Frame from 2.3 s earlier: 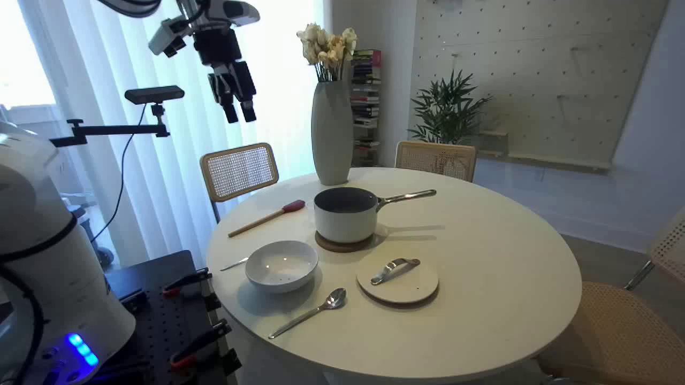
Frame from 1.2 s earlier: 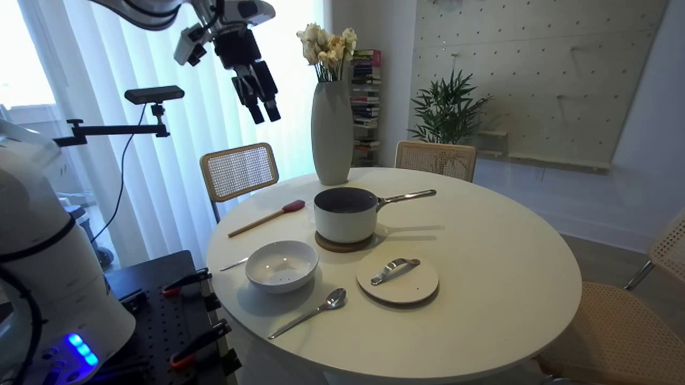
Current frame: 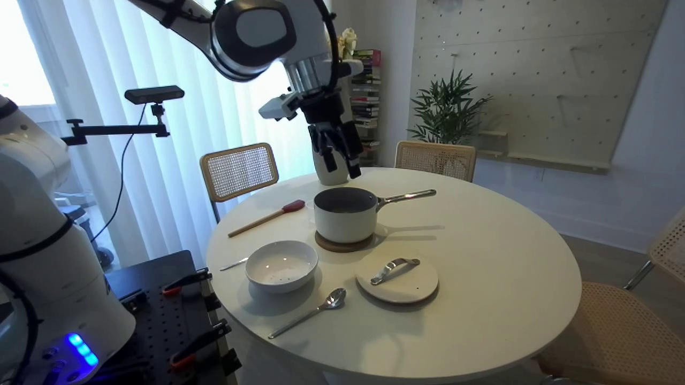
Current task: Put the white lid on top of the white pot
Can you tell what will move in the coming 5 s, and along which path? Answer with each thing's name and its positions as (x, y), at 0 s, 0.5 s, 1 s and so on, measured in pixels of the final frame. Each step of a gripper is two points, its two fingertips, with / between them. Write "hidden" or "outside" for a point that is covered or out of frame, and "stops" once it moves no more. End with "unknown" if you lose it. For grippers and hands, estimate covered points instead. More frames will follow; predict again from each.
gripper: (356, 176)/(334, 171) (377, 195)/(352, 188) (381, 212)/(356, 204) (392, 221)/(367, 212) (404, 245)/(377, 232) (405, 255)/(379, 240) (408, 261)/(382, 246) (410, 268)/(385, 253) (405, 269)/(390, 260) (402, 267)/(395, 263) (402, 267)/(395, 263)

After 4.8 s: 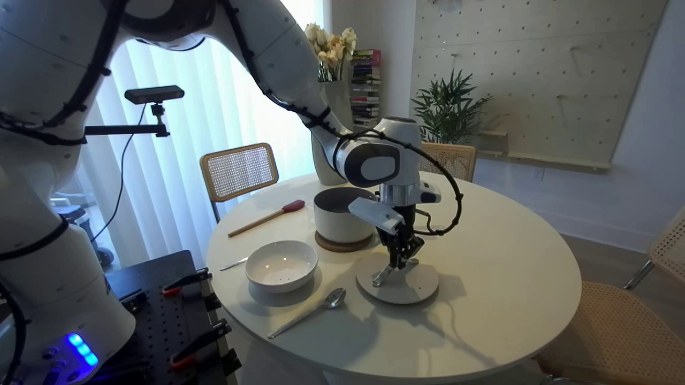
white pot lid: (397, 278) (397, 278) (397, 278) (398, 278) (398, 278) (398, 276) (399, 266) (403, 253) (403, 234) (394, 207) (375, 191)
gripper: (402, 267)/(395, 263) (402, 267)/(395, 263) (404, 268)/(394, 262) (402, 268)/(395, 264) (402, 269)/(395, 265) (402, 268)/(395, 264) (402, 256)/(395, 253) (407, 247)/(400, 244) (409, 225)/(401, 223) (400, 196)/(393, 195) (377, 180)/(370, 179)

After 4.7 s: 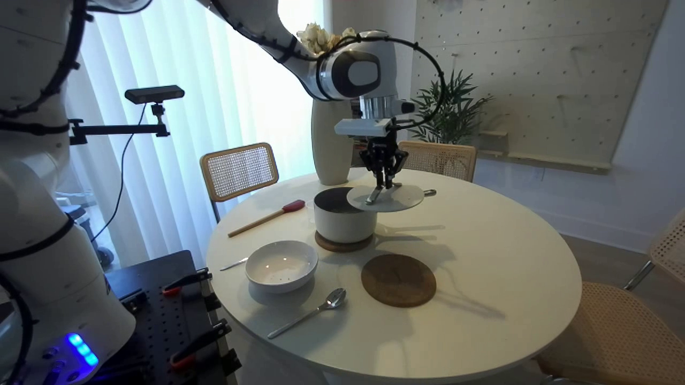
white pot lid: (385, 197) (366, 186) (356, 185) (347, 186) (343, 190) (342, 194) (344, 197) stops
gripper: (389, 187)/(382, 186) (370, 177)/(363, 176) (360, 176)/(354, 175) (351, 179)/(345, 177) (346, 183)/(340, 182) (345, 187)/(339, 185) (348, 190)/(342, 189) stops

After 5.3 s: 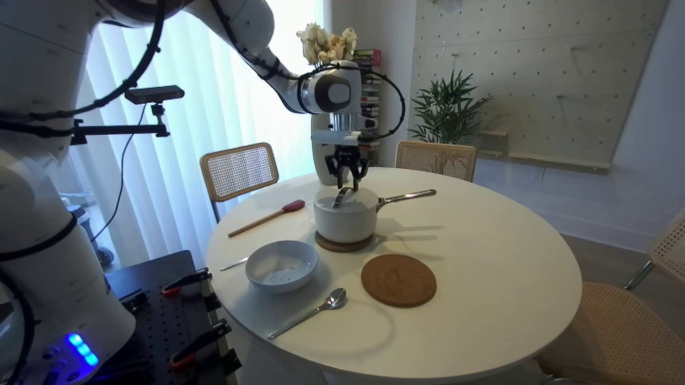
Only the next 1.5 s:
gripper: (356, 189)/(342, 188) (366, 183)/(340, 181) (372, 164)/(346, 163) (368, 138)/(343, 139)

